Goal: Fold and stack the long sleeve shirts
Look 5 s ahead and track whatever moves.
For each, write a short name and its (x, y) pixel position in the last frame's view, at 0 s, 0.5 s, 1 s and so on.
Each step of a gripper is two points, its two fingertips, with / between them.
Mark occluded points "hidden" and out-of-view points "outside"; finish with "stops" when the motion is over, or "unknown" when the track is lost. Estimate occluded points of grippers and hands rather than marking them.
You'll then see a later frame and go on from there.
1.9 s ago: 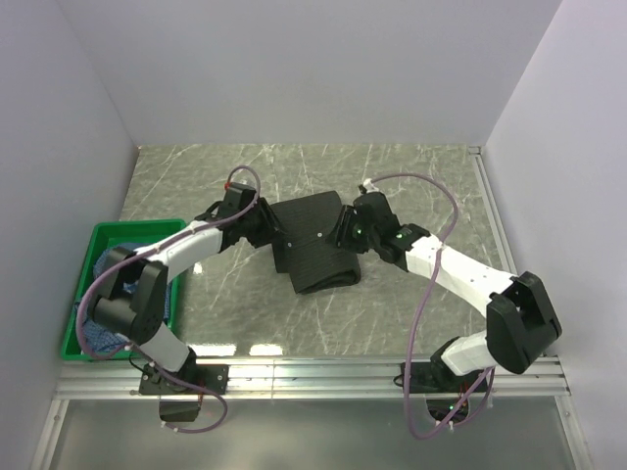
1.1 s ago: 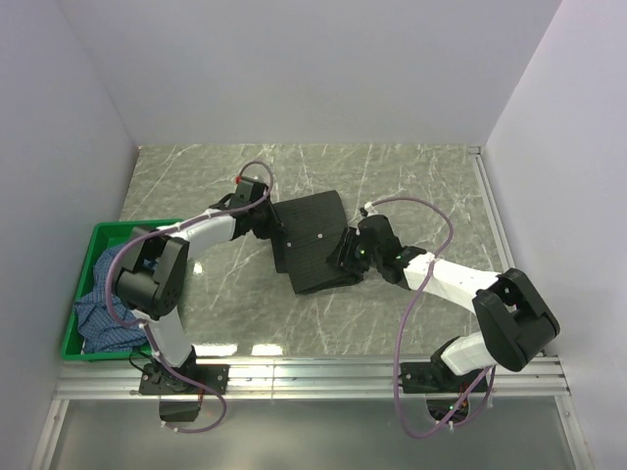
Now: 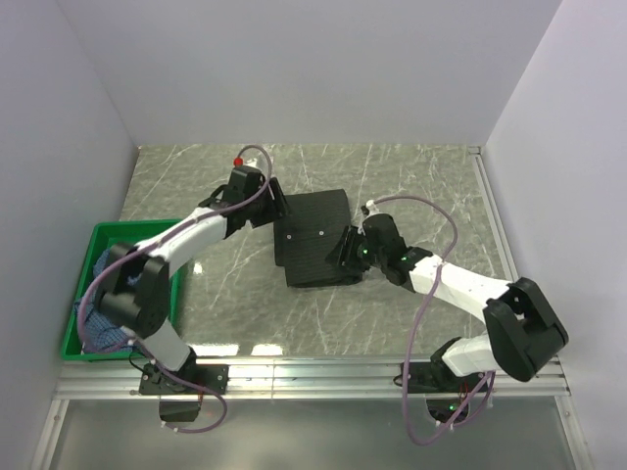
robot's left gripper: (275, 219)/(293, 213) (306, 275)/(313, 273) (302, 283)/(309, 281) (299, 222)/(308, 218) (291, 232)/(300, 226) (291, 191)/(302, 184) (285, 202)/(295, 194) (296, 210)/(310, 202) (310, 281)/(322, 276) (289, 277)/(304, 272) (294, 253)/(306, 249)
robot's right gripper: (327, 258)/(336, 261) (326, 254)/(335, 258) (336, 266)/(343, 271) (324, 216)/(331, 220) (329, 226)/(335, 233) (323, 168)/(329, 174) (331, 189)/(336, 199) (343, 204)/(349, 212) (348, 257)/(354, 264) (355, 261)/(362, 266) (356, 262)/(363, 264)

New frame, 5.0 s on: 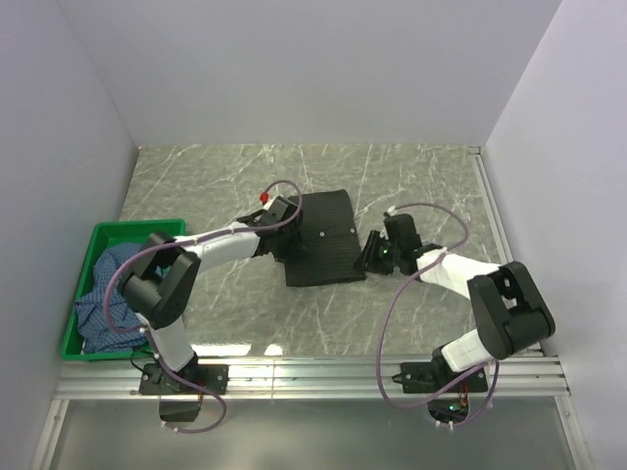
dark pinstriped shirt: (319, 238) (308, 252) (296, 256) (296, 257) (296, 252) (297, 247) (297, 247) (297, 247) (297, 249) (300, 254) (302, 253)
robot's left gripper: (292, 255)/(305, 250) (270, 239)/(284, 235) (250, 214)/(269, 206) (257, 289)/(272, 281) (252, 270)/(266, 260) (279, 233)/(308, 231) (331, 264)/(355, 273) (330, 271)/(344, 280) (330, 278)/(330, 278) (335, 278)/(335, 278) (335, 282)/(335, 282)
robot's right gripper: (355, 265)/(361, 267) (305, 296)/(305, 296) (301, 260)/(312, 263) (338, 262)/(344, 267) (343, 272)/(347, 276) (357, 229)/(378, 239) (392, 249)/(418, 263) (399, 255)/(423, 271) (375, 253)/(396, 270) (345, 254)/(359, 274) (334, 247)/(343, 266)

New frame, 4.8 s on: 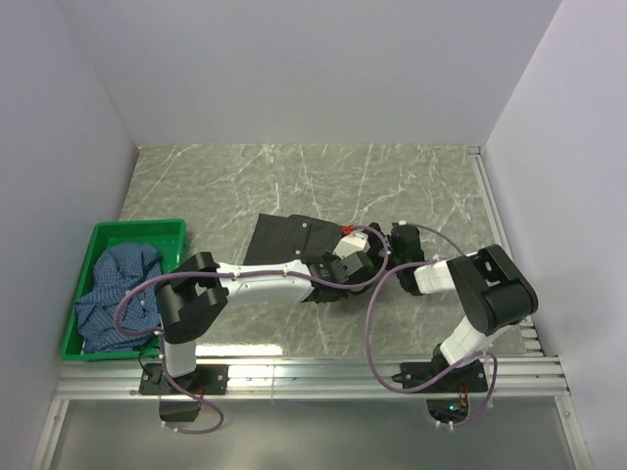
dark pinstriped shirt: (300, 254) (306, 253) (313, 252) (335, 243) (408, 206) (404, 217) (395, 225) (390, 228) (385, 229) (380, 231) (378, 233)
robot's left gripper: (335, 280)/(336, 280) (337, 283)/(337, 283) (321, 281)/(346, 287) (226, 219)/(259, 211) (212, 237)/(242, 227) (209, 235)/(239, 225) (208, 235)/(237, 225) (207, 235)/(236, 225) (207, 235)/(236, 225) (211, 233)/(240, 224) (295, 224)/(319, 218)
robot's right gripper: (336, 247)/(346, 267) (327, 251)/(335, 266) (332, 263)/(332, 263) (358, 240)/(358, 240) (441, 171)/(441, 171) (389, 220)/(389, 220) (358, 237)/(362, 231) (316, 250)/(323, 242) (351, 224)/(354, 223) (336, 242)/(342, 241) (400, 214)/(413, 223)

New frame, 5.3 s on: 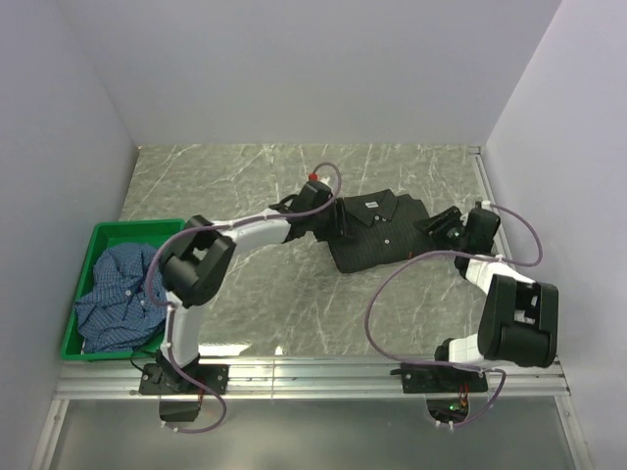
dark pinstriped shirt: (378, 233) (378, 233) (378, 233) (378, 233) (379, 226) (395, 201) (419, 173) (419, 168) (419, 174) stops
robot's left gripper: (341, 237)/(354, 234) (331, 246)/(349, 241) (256, 198)/(284, 188) (192, 232)/(223, 219) (188, 230)/(219, 217) (185, 231)/(216, 218) (183, 233)/(215, 219) (183, 233)/(214, 219) (175, 221)/(207, 205) (75, 233)/(111, 208) (67, 284)/(101, 257)
robot's right gripper: (416, 223)/(421, 232) (422, 233)/(427, 247) (400, 246)/(407, 266) (382, 255)/(386, 275) (384, 253)/(384, 257) (400, 220)/(400, 220) (421, 180)/(421, 180) (420, 189)/(420, 191) (437, 178)/(443, 201) (510, 197)/(540, 220) (488, 248)/(521, 265)

